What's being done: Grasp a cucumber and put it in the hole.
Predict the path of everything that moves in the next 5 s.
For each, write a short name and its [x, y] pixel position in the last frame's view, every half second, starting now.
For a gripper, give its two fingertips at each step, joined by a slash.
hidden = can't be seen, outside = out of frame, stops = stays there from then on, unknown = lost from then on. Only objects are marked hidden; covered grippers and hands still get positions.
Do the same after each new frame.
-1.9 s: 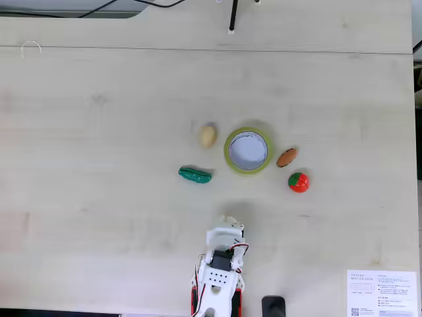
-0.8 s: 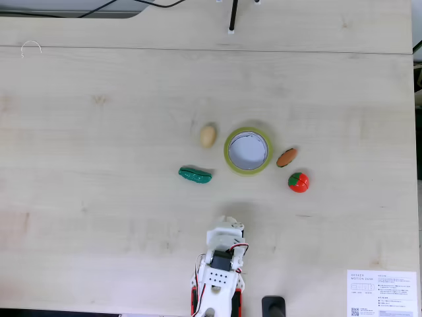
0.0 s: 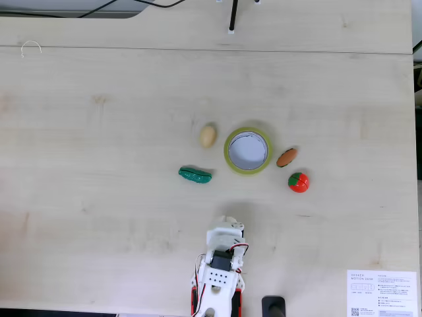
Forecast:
gripper: [229, 221]/[229, 221] [229, 221]/[229, 221] [231, 211]/[231, 211] [232, 194]/[232, 194] [214, 182]/[214, 182] [202, 179]/[202, 179] [193, 179]/[193, 179] [195, 185]/[196, 163] [198, 195]/[199, 165] [198, 194]/[199, 172] [196, 186]/[197, 175]

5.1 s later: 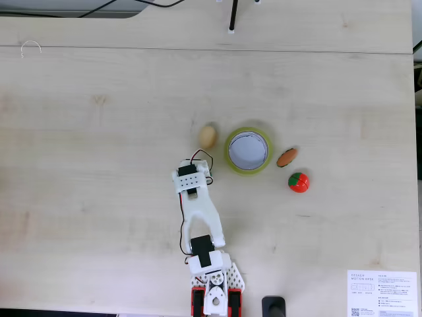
green toy cucumber: [195, 175] [197, 172] [198, 170] [203, 165] [219, 152] [233, 143] [242, 141] hidden hidden hidden [243, 158]
gripper: [196, 186]/[197, 178] [196, 185]/[196, 184] [194, 180]/[194, 178] [187, 161]/[188, 159] [211, 142]/[213, 141] [238, 125]/[240, 125] [246, 127]/[248, 127] [247, 124]/[261, 124] [246, 125]/[283, 126] [242, 136]/[273, 136] [236, 164]/[252, 164]

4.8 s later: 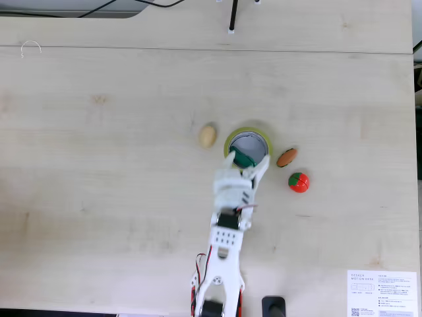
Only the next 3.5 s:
gripper: [239, 153]/[260, 153] [234, 178]/[243, 178] [232, 192]/[238, 191] [230, 205]/[231, 204] [228, 213]/[228, 213] stops

